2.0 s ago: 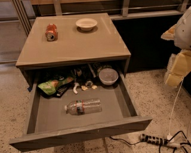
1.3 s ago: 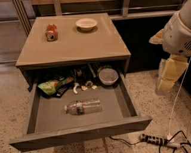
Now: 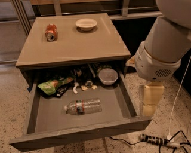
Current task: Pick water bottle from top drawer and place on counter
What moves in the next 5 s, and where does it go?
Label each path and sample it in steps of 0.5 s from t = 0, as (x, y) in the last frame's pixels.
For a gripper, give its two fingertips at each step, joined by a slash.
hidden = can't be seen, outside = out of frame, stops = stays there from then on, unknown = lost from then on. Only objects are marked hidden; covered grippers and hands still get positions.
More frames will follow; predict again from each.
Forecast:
robot gripper: (145, 120)/(126, 65) (142, 115)/(124, 62) (123, 94)/(110, 51) (119, 92)/(107, 52) (113, 89)/(103, 51) (109, 88)/(100, 51) (109, 92)/(99, 56) (109, 97)/(98, 62) (108, 111)/(95, 76) (106, 107)/(94, 74) (105, 105)/(94, 73)

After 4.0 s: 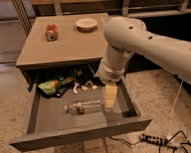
robot gripper: (108, 111)/(95, 76) (106, 107)/(94, 74) (105, 105)/(94, 73) (105, 105)/(94, 74) (103, 103)/(94, 77) (101, 100)/(94, 81) (102, 101)/(94, 80) (104, 104)/(94, 75) (103, 103)/(94, 77) (102, 102)/(94, 79) (101, 100)/(94, 82)

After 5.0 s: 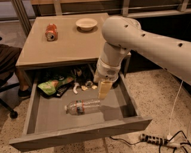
clear plastic water bottle: (84, 107) (84, 107) (84, 107) (84, 107) (84, 107) (84, 107) (84, 107) (84, 107) (84, 107) (84, 107) (83, 112)
robot gripper: (101, 100)/(94, 82) (98, 101)/(92, 85) (96, 102)/(90, 86) (95, 103)/(89, 88) (96, 105)/(87, 86) (95, 107)/(85, 86) (91, 110)/(82, 89) (88, 111)/(80, 92) (88, 111)/(79, 93) (87, 114)/(79, 97) (88, 118)/(79, 98)

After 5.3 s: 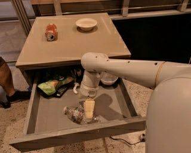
clear plastic water bottle: (82, 117) (82, 116) (81, 115) (81, 115) (81, 115) (82, 119) (83, 123) stops
robot gripper: (89, 121)/(79, 97) (89, 121)/(79, 98) (87, 118)/(79, 102) (88, 122)/(79, 103) (90, 126)/(79, 103) (90, 126)/(82, 112) (90, 126)/(84, 118) (90, 126)/(83, 117) (90, 126)/(83, 115) (90, 126)/(80, 105) (92, 124)/(81, 95)

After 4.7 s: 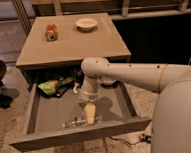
robot gripper: (90, 126)/(79, 100) (92, 123)/(82, 93) (92, 121)/(83, 95) (90, 118)/(83, 100) (89, 115)/(84, 104) (90, 117)/(83, 102) (90, 118)/(83, 100) (90, 119)/(83, 101) (90, 120)/(83, 103) (90, 121)/(83, 104) (90, 122)/(82, 104)

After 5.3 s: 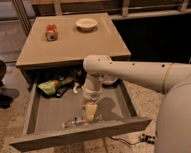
clear plastic water bottle: (83, 123) (82, 122) (80, 119) (80, 119) (80, 120) (80, 120) (81, 120) (81, 118) (82, 117) (84, 115) (87, 112)
robot gripper: (90, 123)/(82, 104) (89, 124)/(81, 106) (87, 126)/(80, 109) (87, 126)/(80, 110) (87, 126)/(80, 111) (86, 126)/(81, 114) (86, 126)/(82, 114) (87, 124)/(83, 112) (88, 122)/(84, 110) (90, 121)/(85, 109) (93, 118)/(89, 106)

